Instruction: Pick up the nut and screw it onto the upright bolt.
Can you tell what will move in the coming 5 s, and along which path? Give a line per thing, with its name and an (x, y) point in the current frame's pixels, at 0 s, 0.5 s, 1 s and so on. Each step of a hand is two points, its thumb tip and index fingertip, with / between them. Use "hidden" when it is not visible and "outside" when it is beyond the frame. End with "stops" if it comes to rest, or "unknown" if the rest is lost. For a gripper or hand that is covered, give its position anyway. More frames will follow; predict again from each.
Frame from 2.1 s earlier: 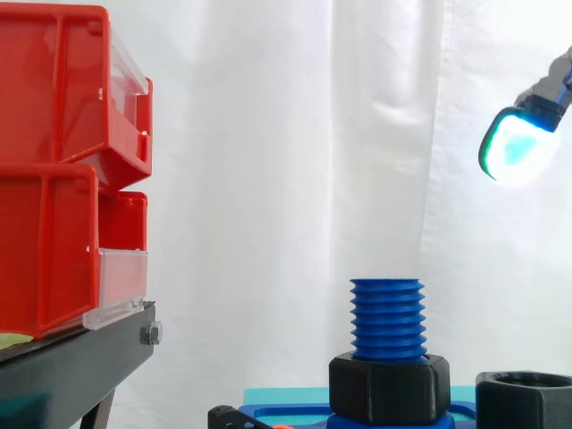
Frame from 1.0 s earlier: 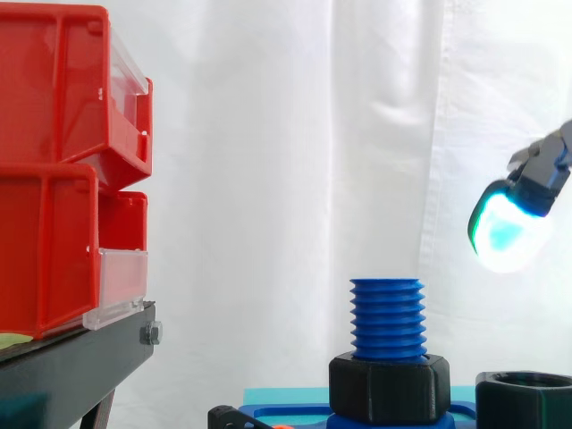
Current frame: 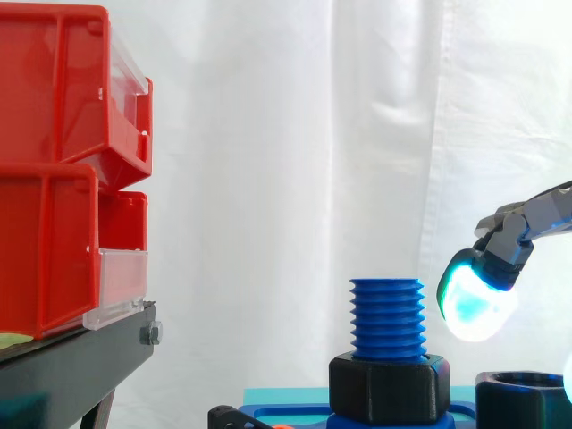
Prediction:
black hex nut: (533, 405) (533, 405) (533, 405) (533, 405) (535, 406) (526, 367) (528, 247) (459, 174) (394, 183) (370, 211) (346, 238)
five-fingered robot hand: (570, 383)/(469, 332) (565, 391)/(467, 347) (567, 397)/(474, 358) (570, 402)/(483, 368) (570, 417)/(502, 384) (568, 374)/(500, 347) (569, 236)/(501, 247) (494, 160)/(433, 186) (426, 172)/(371, 192) (399, 198)/(349, 217) (372, 224)/(327, 241)

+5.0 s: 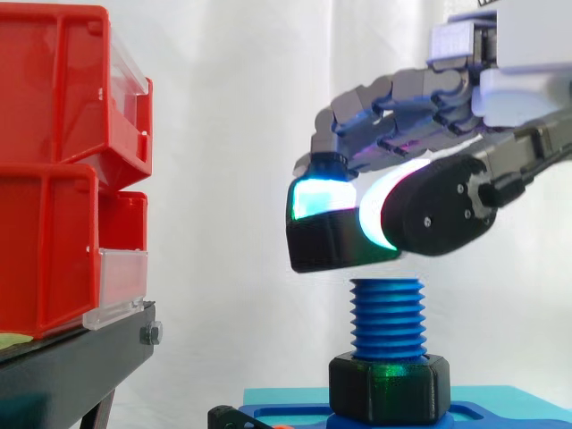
black hex nut: (344, 240) (361, 234) (378, 226) (375, 229) (381, 248) (382, 260) (386, 264) (392, 271) stops
five-fingered robot hand: (370, 225)/(325, 243) (387, 214)/(338, 238) (405, 202)/(352, 235) (401, 208)/(349, 240) (406, 234)/(356, 262) (409, 244)/(357, 267) (406, 242)/(349, 259) (404, 245)/(347, 262) (402, 247)/(349, 277) (399, 240)/(346, 289) (386, 169)/(306, 263)

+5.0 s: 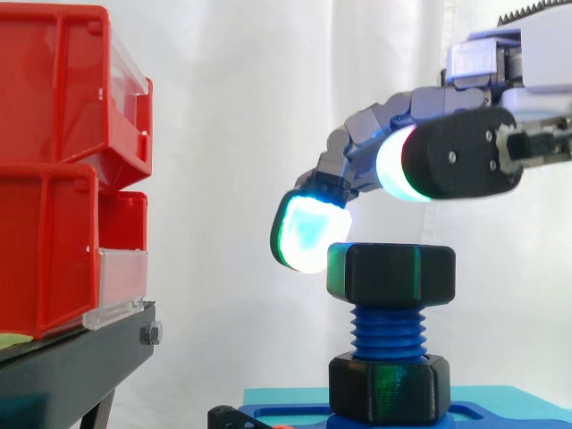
five-fingered robot hand: (386, 173)/(307, 264) (380, 116)/(293, 249) (407, 91)/(299, 252) (424, 100)/(307, 263) (417, 114)/(304, 263) (412, 138)/(313, 270) (409, 165)/(322, 279) (409, 167)/(354, 279) (400, 120)/(337, 242) (395, 83)/(282, 229) (397, 97)/(272, 266)

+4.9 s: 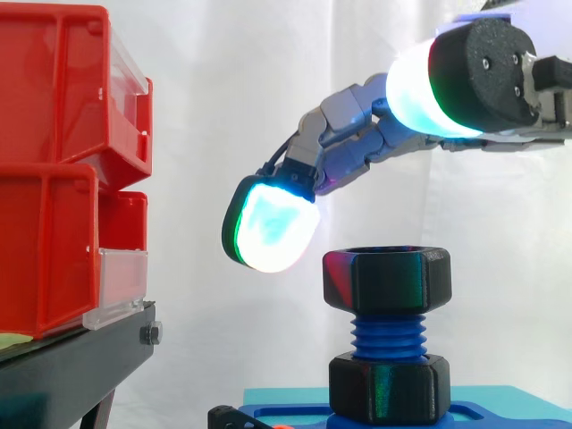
five-fingered robot hand: (396, 92)/(268, 263) (400, 118)/(286, 278) (403, 145)/(310, 289) (398, 170)/(343, 296) (388, 126)/(321, 263) (376, 119)/(271, 252) (378, 138)/(284, 267) (383, 160)/(313, 287) (385, 180)/(348, 301) (381, 161)/(322, 281) (383, 137)/(274, 261)

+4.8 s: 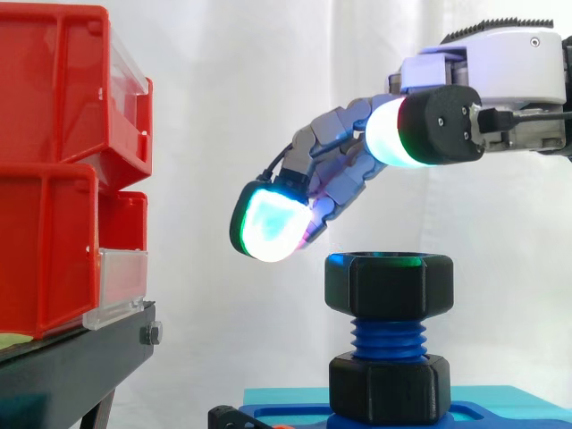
five-fingered robot hand: (374, 135)/(268, 253) (395, 140)/(283, 273) (413, 147)/(296, 290) (408, 177)/(314, 290) (407, 181)/(332, 297) (408, 182)/(356, 299) (395, 128)/(355, 247) (410, 138)/(333, 261) (425, 148)/(311, 275) (437, 158)/(300, 287) (435, 168)/(336, 288)

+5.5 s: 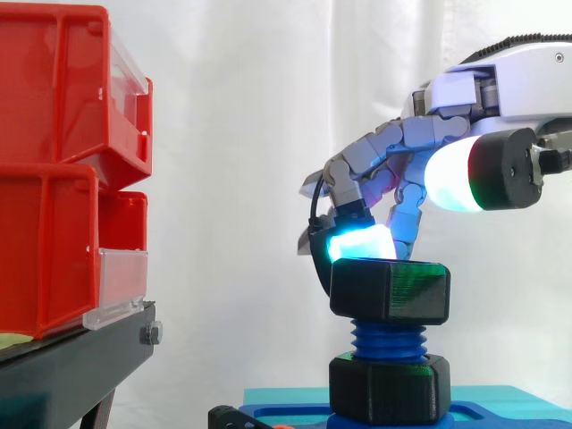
five-fingered robot hand: (433, 179)/(372, 290) (416, 113)/(311, 237) (426, 122)/(284, 255) (435, 151)/(303, 268) (440, 166)/(327, 274) (438, 159)/(359, 267) (414, 62)/(287, 194) (436, 63)/(279, 229) (452, 92)/(295, 257) (459, 121)/(311, 272) (453, 146)/(324, 273)

